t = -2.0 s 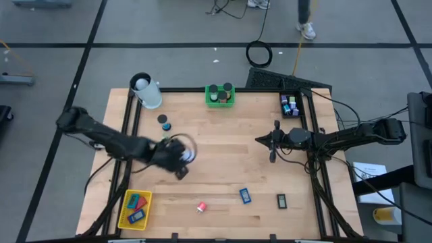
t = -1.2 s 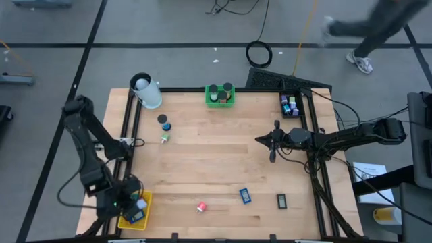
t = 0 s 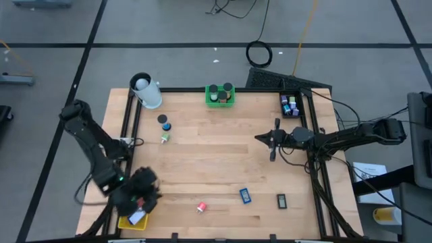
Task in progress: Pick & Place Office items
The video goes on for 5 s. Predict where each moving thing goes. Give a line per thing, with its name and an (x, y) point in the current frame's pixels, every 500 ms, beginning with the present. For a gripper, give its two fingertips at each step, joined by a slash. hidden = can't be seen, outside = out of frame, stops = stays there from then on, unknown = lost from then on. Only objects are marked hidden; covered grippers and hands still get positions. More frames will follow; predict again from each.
robot's left gripper: (160, 191)/(163, 197) (200, 166)/(200, 166) (199, 143)/(199, 143) (190, 135)/(191, 136) (179, 141)/(186, 144) (171, 148)/(177, 151) (162, 142)/(170, 145) (156, 136)/(168, 140) (163, 137)/(169, 139) (166, 135)/(173, 139) (170, 136)/(176, 141)

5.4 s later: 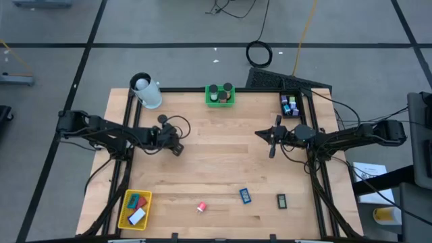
small light green bottle: hidden (198, 140) (210, 153) (220, 161) (223, 161) (224, 161) (224, 162) (225, 158) (244, 134) hidden hidden
robot's left gripper: (173, 137)/(178, 140) (195, 139)/(198, 144) (209, 150)/(210, 154) (221, 164)/(220, 167) (223, 164)/(222, 166) (223, 163)/(222, 166) (223, 164)/(222, 166) (223, 159)/(221, 163) (216, 131)/(216, 143) (209, 131)/(210, 137) (209, 130)/(210, 134)
robot's right gripper: (255, 132)/(255, 132) (255, 133)/(255, 133) (241, 145)/(241, 141) (235, 165)/(232, 152) (227, 167)/(224, 155) (226, 165)/(223, 156) (224, 165)/(221, 158) (224, 163)/(222, 156) (233, 143)/(234, 137) (281, 105)/(286, 103) (286, 102)/(291, 101)

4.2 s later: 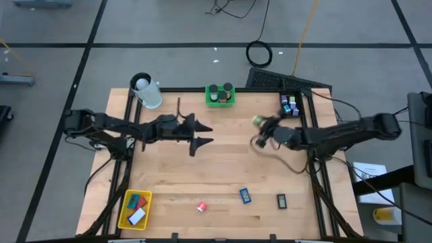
small light green bottle: (257, 121) hidden hidden hidden hidden (286, 107) stops
robot's left gripper: (213, 130)/(214, 139) (209, 131)/(210, 136) (209, 130)/(209, 134) (209, 130)/(209, 134) (208, 131)/(209, 135) (212, 130)/(212, 130) (216, 136)/(216, 136) stops
robot's right gripper: (253, 123)/(256, 118) (285, 104)/(291, 103) (285, 103)/(291, 102) (284, 102)/(293, 102) (281, 102)/(283, 102) (268, 125)/(268, 125) (257, 165)/(258, 164) (244, 195)/(253, 190) (242, 202)/(251, 196) (243, 204)/(252, 199) (250, 201)/(255, 197)

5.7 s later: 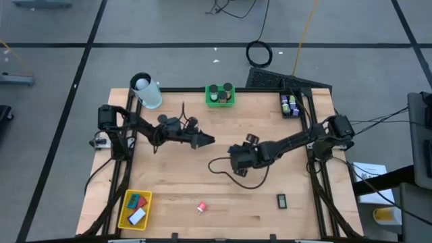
blue eraser: (234, 150) (223, 146) (221, 147) (221, 146) (215, 149) (182, 170) (150, 190) (130, 202) hidden hidden (130, 210)
robot's left gripper: (214, 139)/(215, 142) (221, 145)/(225, 148) (223, 147)/(225, 149) (224, 146)/(225, 147) (223, 145)/(224, 146) (199, 168)/(198, 168) (142, 194)/(142, 196) (135, 207)/(134, 210) (131, 210)/(130, 218) (126, 205)/(125, 215) (165, 173)/(165, 173)
robot's right gripper: (237, 156)/(240, 150) (228, 151)/(229, 144) (225, 151)/(226, 144) (230, 148)/(233, 136) (248, 138)/(251, 131) (256, 134)/(256, 133) stops

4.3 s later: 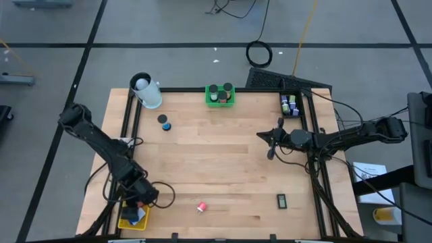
robot's left gripper: (128, 209)/(127, 219) (145, 191)/(145, 196) (175, 153)/(176, 154) (163, 129)/(168, 133) (158, 116)/(168, 125) (158, 116)/(168, 124) (159, 120)/(166, 126) (165, 112)/(171, 118) (195, 97)/(201, 103) (205, 91)/(210, 97) (209, 88)/(214, 93)

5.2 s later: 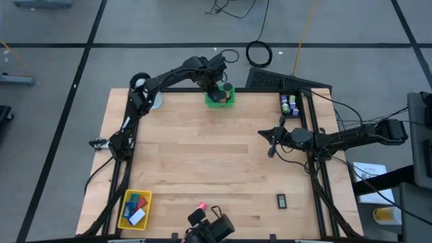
robot's left gripper: (208, 89)/(213, 95) (208, 91)/(213, 96) (208, 93)/(214, 99) (207, 91)/(214, 99) (205, 87)/(210, 93) (209, 94)/(209, 94) (211, 92)/(211, 93) (211, 87)/(211, 88) (219, 96)/(219, 96) (209, 126)/(209, 126) (204, 153)/(205, 153)

